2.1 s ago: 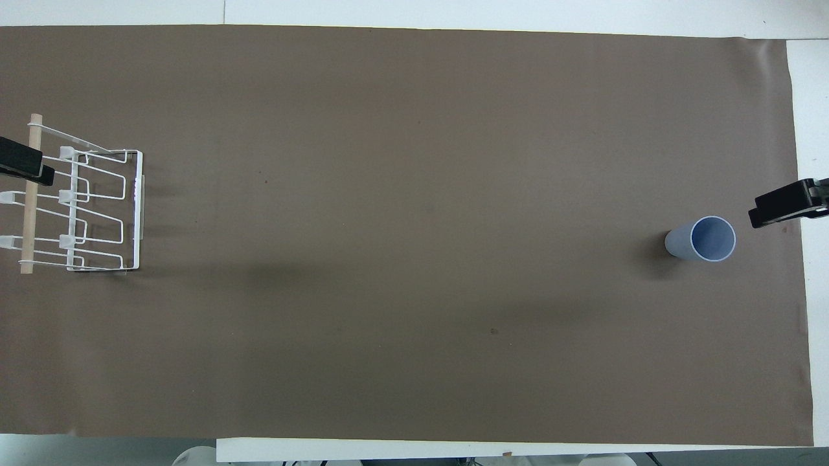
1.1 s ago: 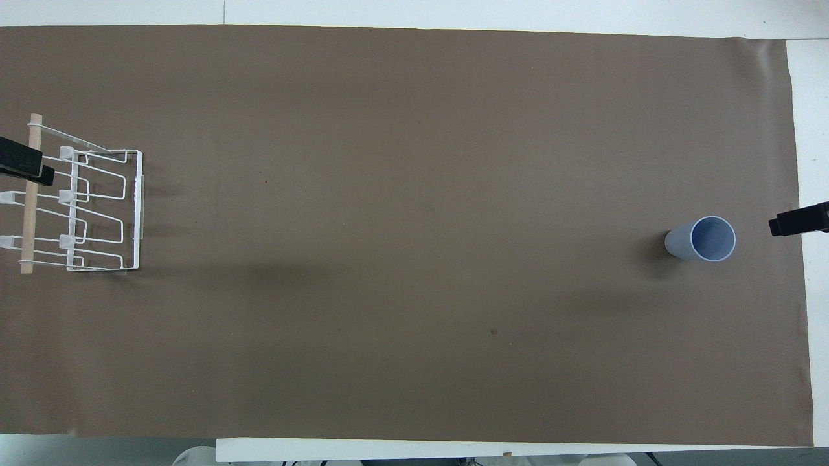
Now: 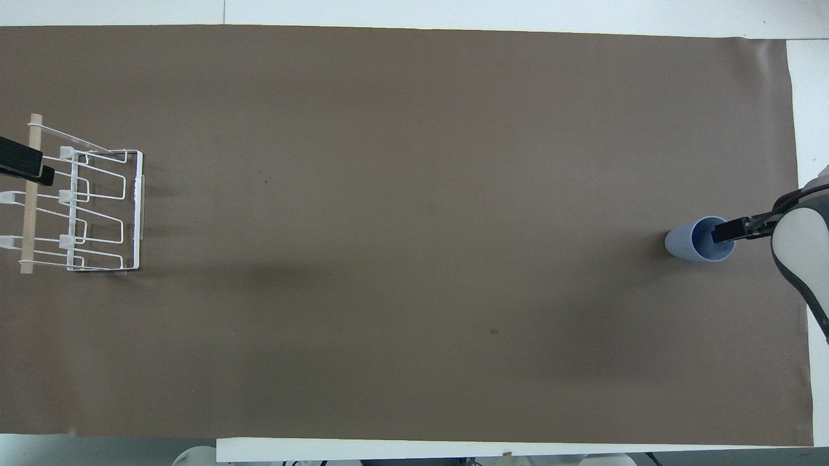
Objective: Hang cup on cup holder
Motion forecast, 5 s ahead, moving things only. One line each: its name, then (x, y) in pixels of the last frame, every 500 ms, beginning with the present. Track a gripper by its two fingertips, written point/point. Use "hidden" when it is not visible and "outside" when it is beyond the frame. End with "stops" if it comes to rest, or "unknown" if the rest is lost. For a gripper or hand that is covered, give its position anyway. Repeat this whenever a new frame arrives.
blue plastic cup: (701, 239) (701, 239) (701, 240) (700, 245) (641, 219) (481, 192) (334, 199) (309, 218) (308, 221) (306, 220) (283, 208)
robot's left gripper: (44, 176)/outside (44, 177)/outside (47, 184)/outside (45, 193)/outside (70, 172)/(2, 206) (181, 136)/(152, 199) (239, 122)/(226, 193) (287, 162)/(272, 231) (306, 191)/(290, 253) (308, 190)/(295, 244) (284, 178)/(273, 233)
robot's right gripper: (763, 230)/(715, 237) (751, 231)/(708, 238) (736, 236)/(705, 243) (719, 241)/(716, 241) (653, 219)/(652, 219) (491, 185)/(490, 184) (352, 223)/(350, 221) (326, 242)/(325, 240) (327, 245)/(325, 243) (328, 242)/(326, 240) (334, 246)/(316, 220)

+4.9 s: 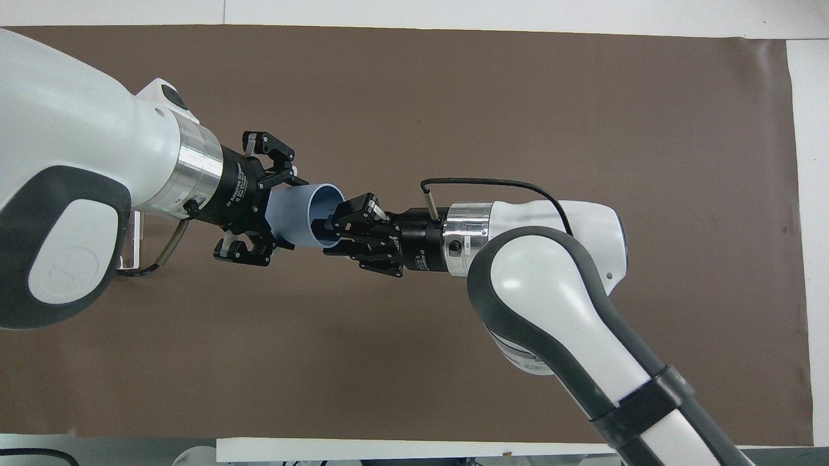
blue plastic cup: (301, 215) (236, 190) hidden (39, 114) (31, 127) (36, 138) (62, 144) (85, 156) (91, 156) stops
robot's left gripper: (296, 184)/(285, 238) (220, 158)/(210, 211) (109, 139)/(85, 184) (63, 104)/(41, 144) (39, 114)/(22, 157) (45, 124)/(31, 167) (65, 120)/(48, 166) (56, 99)/(43, 153) outside outside (50, 155)/outside
robot's right gripper: (327, 246)/(315, 229) (441, 208)/(414, 172) (626, 216)/(579, 210) (768, 203)/(706, 204) (822, 193)/(749, 200) outside/(757, 205) (828, 198)/(753, 208) outside/(760, 208) (828, 197)/(756, 206) (814, 196)/(741, 205) (814, 198)/(739, 204)

